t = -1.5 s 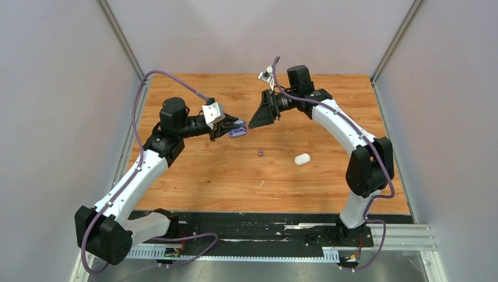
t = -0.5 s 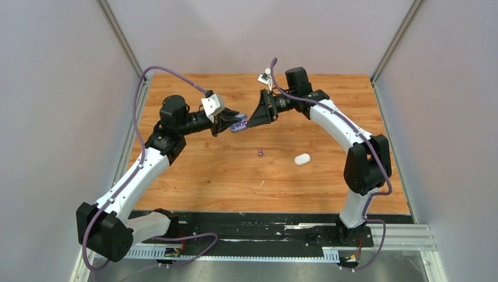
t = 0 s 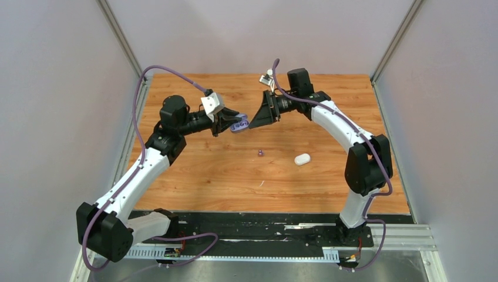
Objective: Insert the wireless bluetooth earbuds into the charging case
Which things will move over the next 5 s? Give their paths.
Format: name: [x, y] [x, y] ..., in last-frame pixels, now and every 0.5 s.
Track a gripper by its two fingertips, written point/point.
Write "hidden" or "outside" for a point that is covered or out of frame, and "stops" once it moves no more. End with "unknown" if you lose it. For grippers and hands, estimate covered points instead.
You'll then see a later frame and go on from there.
robot's left gripper: [240, 115]/[241, 118] [242, 109]/[243, 112] [244, 108]/[245, 111] [245, 115]/[246, 118] [245, 116]/[246, 119] [246, 115]/[247, 118] [239, 100]/[243, 114] [237, 116]/[238, 123] [237, 121]/[238, 126] stops
robot's right gripper: [250, 125]/[252, 125] [253, 130]/[249, 118] [250, 121]/[248, 110] [247, 120]/[245, 111] [246, 117]/[246, 112] [247, 119]/[247, 117] [248, 120]/[247, 118] [243, 127]/[243, 124] stops

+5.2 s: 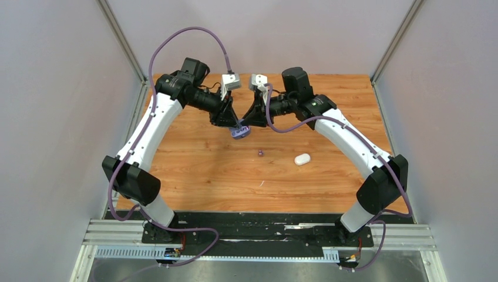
purple charging case: [240, 131] [238, 129] [236, 127] [228, 121] [223, 118] stops
robot's left gripper: [239, 123]/[240, 127] [239, 125]/[239, 125] [236, 121]/[236, 121] [226, 115]/[226, 115] [219, 109]/[219, 109] [217, 110]/[217, 110] stops
robot's right gripper: [242, 124]/[242, 122] [241, 124]/[241, 117] [247, 113]/[251, 101] [264, 143]/[268, 136] [265, 155]/[266, 152] [261, 151]/[263, 146] [260, 154]/[263, 149] [257, 157]/[259, 154] [257, 162]/[258, 158] [257, 157]/[256, 150] [256, 160]/[253, 153]

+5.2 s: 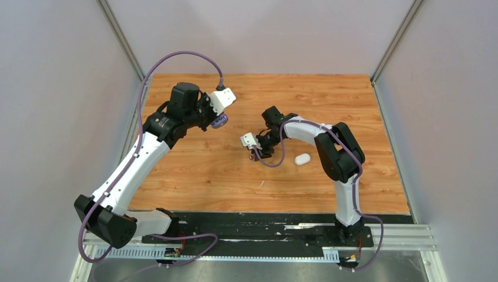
purple charging case: [219, 120] [219, 120] [220, 121] [234, 121] [240, 121] [231, 119] [225, 120] [222, 123] [219, 123] [215, 122] [212, 122]
small purple earbud: [253, 158] [252, 160] [250, 158] [248, 133] [238, 127] [254, 146] [260, 156] [259, 159] [261, 153] [264, 148] [267, 146]
robot's left gripper: [216, 113]/[216, 113] [215, 113]/[215, 113] [216, 115]/[216, 115] [232, 116]/[232, 116] [241, 112]/[241, 112] [227, 111]/[227, 111] [221, 118]/[221, 118] [218, 118]/[218, 118] [216, 120]/[216, 120] [210, 117]/[210, 117] [207, 118]/[207, 118]
robot's right gripper: [255, 160]/[252, 155] [256, 162]/[255, 160] [253, 159]/[253, 158] [254, 122]/[253, 121] [241, 128]/[240, 128] [260, 141]/[260, 142] [261, 158]/[261, 159] [259, 156]/[260, 157] [271, 146]/[275, 149] [271, 136]/[277, 137] [267, 142]/[272, 141]

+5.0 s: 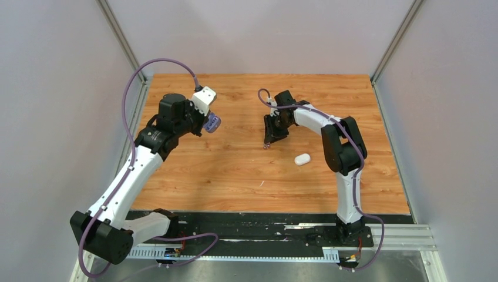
small purple earbud: [267, 146] [267, 147] [268, 148] [258, 161] [255, 155] [254, 151] [254, 152] [253, 153] [252, 153] hidden hidden
robot's right gripper: [266, 142]/[271, 142] [266, 144]/[271, 144] [269, 148]/[269, 148] [270, 154]/[273, 155] [259, 143]/[262, 140] [258, 146]/[259, 141] [257, 152]/[257, 145] [256, 157]/[255, 151] stops

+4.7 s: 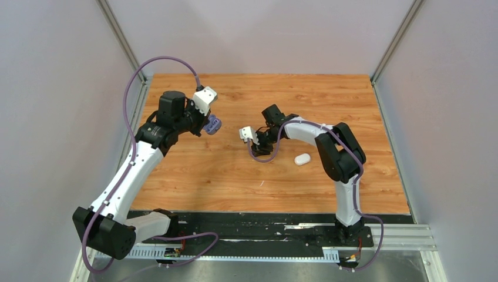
purple charging case: [212, 125] [214, 125] [218, 125] [229, 124] [235, 125] [236, 126] stops
small purple earbud: hidden hidden [252, 120] [241, 118] [235, 121] [231, 125] stops
robot's left gripper: [208, 120]/[208, 120] [208, 120]/[208, 120] [213, 121]/[213, 121] [229, 119]/[229, 119] [233, 119]/[233, 119] [235, 123]/[235, 123] stops
robot's right gripper: [254, 156]/[253, 151] [254, 155]/[254, 154] [255, 126]/[255, 125] [241, 118]/[241, 117] [237, 124]/[237, 123] [233, 126]/[233, 125] [233, 126]/[233, 125] [234, 127]/[233, 127] [234, 128]/[233, 128] [235, 129]/[234, 129] [238, 124]/[237, 124]

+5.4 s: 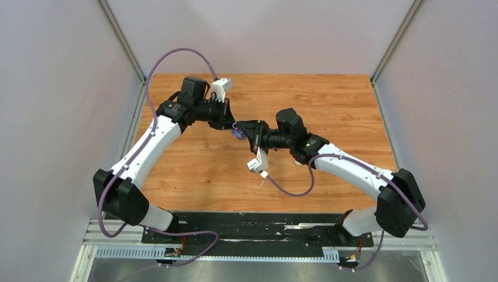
purple charging case: [239, 131] [240, 129] [242, 131] [243, 132] [242, 136] [238, 135] [229, 133] stops
small purple earbud: [235, 125] [235, 126] [237, 130] [238, 131] [238, 131] [247, 134] [267, 147] hidden hidden hidden [272, 176]
robot's left gripper: [238, 126]/[238, 126] [240, 126]/[240, 126] [242, 126]/[242, 126] [241, 126]/[241, 126] [242, 132]/[242, 132] [236, 127]/[236, 127] [225, 130]/[225, 130] [223, 131]/[223, 131] [224, 127]/[224, 127] stops
robot's right gripper: [239, 126]/[239, 125] [238, 126]/[238, 126] [240, 130]/[239, 129] [242, 131]/[242, 131] [243, 133]/[243, 133] [248, 133]/[248, 132] [277, 165]/[277, 165] [273, 169]/[273, 168] [276, 173]/[277, 163] [274, 171]/[277, 165] [276, 177]/[279, 170]

